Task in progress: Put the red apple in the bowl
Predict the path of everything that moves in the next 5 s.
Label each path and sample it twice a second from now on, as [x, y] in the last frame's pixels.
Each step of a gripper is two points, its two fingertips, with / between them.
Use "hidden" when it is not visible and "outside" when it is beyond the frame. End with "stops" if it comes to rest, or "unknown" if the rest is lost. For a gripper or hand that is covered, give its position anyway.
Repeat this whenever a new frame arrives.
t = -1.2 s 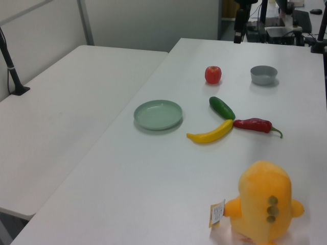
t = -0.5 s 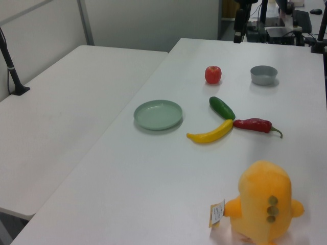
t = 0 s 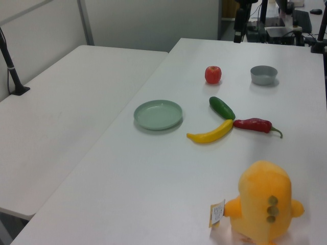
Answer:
red apple: [213, 75] [213, 75] [213, 75] [213, 75] [213, 75] [213, 75] [213, 75] [213, 75] [212, 74] [213, 64] [236, 41]
gripper: [242, 35]/[237, 43] [242, 35]/[237, 43] [245, 34]/[241, 41] [231, 28]/[226, 35] [218, 42]/[211, 50] [213, 57]/[207, 67] [214, 64]/[208, 75] [216, 69]/[211, 80] [215, 71]/[211, 81] [215, 61]/[211, 70] [236, 35]/[231, 44]

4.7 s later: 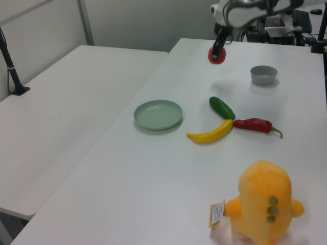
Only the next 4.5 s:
red apple: [217, 55] [244, 34] [267, 36] [273, 44] [266, 57] [261, 68] [262, 71] stops
gripper: [220, 53]/[215, 62] [245, 31]/[241, 39] [270, 32]/[269, 40] [275, 41]/[276, 49] [267, 52]/[266, 61] [262, 64]/[261, 74] [263, 68]/[262, 77] [263, 57]/[261, 68] [255, 22]/[248, 31] [261, 11]/[252, 17]

